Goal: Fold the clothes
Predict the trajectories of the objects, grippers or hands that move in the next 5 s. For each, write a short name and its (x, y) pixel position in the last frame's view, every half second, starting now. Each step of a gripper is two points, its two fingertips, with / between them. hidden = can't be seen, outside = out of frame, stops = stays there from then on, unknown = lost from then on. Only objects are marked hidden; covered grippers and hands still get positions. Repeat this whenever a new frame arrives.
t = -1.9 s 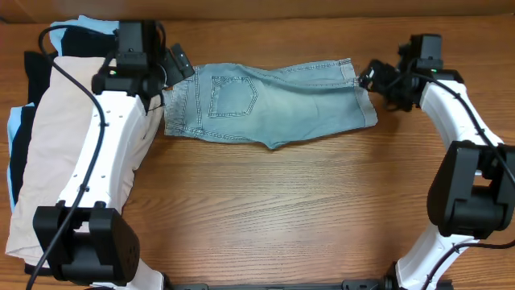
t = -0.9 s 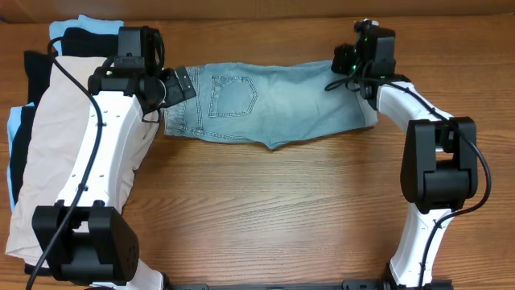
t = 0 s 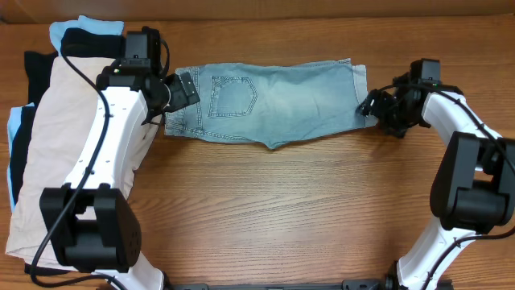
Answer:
light blue denim shorts: (270, 102) (271, 105) (317, 118) (330, 121) (331, 122) (325, 122) (293, 123) (274, 119) (274, 119) (291, 125) (301, 130)
robot's left gripper: (156, 110)/(192, 95) (164, 118)/(198, 102) (165, 118)/(199, 103) (203, 116)/(236, 115) (221, 119)/(249, 120) (240, 122)/(241, 122) (197, 112)/(198, 112) (189, 93)/(190, 93) (197, 86)/(198, 86) (265, 84)/(267, 85) (305, 91)/(319, 97)
robot's right gripper: (357, 111)/(380, 126) (355, 120)/(356, 121) (418, 122)/(430, 136) (415, 92)/(438, 111) (404, 95)/(429, 112) (391, 87)/(416, 101) (363, 100)/(364, 100) (348, 120)/(348, 120) (342, 132)/(342, 132) stops

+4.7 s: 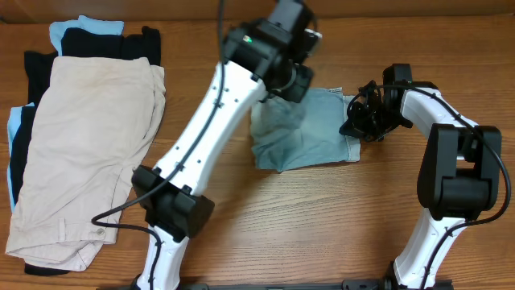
light blue denim shorts: (301, 127) (302, 131) (301, 131) (301, 130) (295, 114) (313, 91) (390, 69) (401, 60) (408, 55) (415, 55) (416, 56)
robot's left gripper: (294, 86)/(295, 86) (298, 88)/(334, 104) (277, 90)/(315, 103) (199, 52)/(240, 52) (188, 57)/(229, 55) (187, 57)/(229, 56) (188, 58)/(230, 57) (192, 61)/(233, 60) stops
robot's right gripper: (341, 133)/(342, 133) (346, 128)/(346, 128) (408, 72)/(426, 84) (339, 119)/(367, 130) (333, 128)/(345, 132) (342, 82)/(343, 83) (448, 95)/(448, 97) (417, 89)/(416, 92) (438, 70)/(437, 73) (441, 56)/(438, 87) outside

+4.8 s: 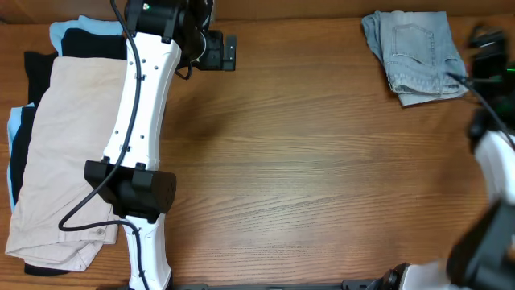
robot's left gripper: (192, 62)/(233, 62) (192, 62)/(233, 62) (192, 62)/(233, 62) (192, 62)/(233, 62) (192, 62)/(233, 62) (192, 62)/(233, 62) (191, 62)/(233, 62) (191, 62)/(233, 62) (173, 14)/(224, 16) (111, 119)/(155, 107) (125, 162)/(166, 156)
robot's right gripper: (499, 10)/(500, 42) outside outside (399, 62)/(462, 41) (370, 133)/(422, 115) (360, 162)/(406, 149) (355, 171)/(397, 159) stops

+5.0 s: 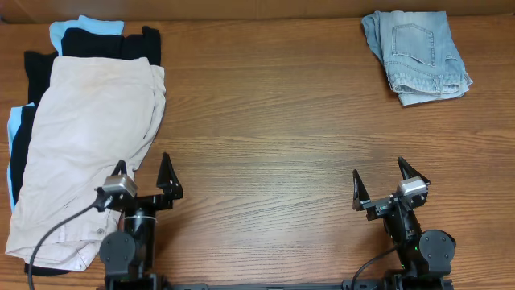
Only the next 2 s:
robot's left gripper: (125, 162)/(166, 156) (129, 175)/(168, 167) stops

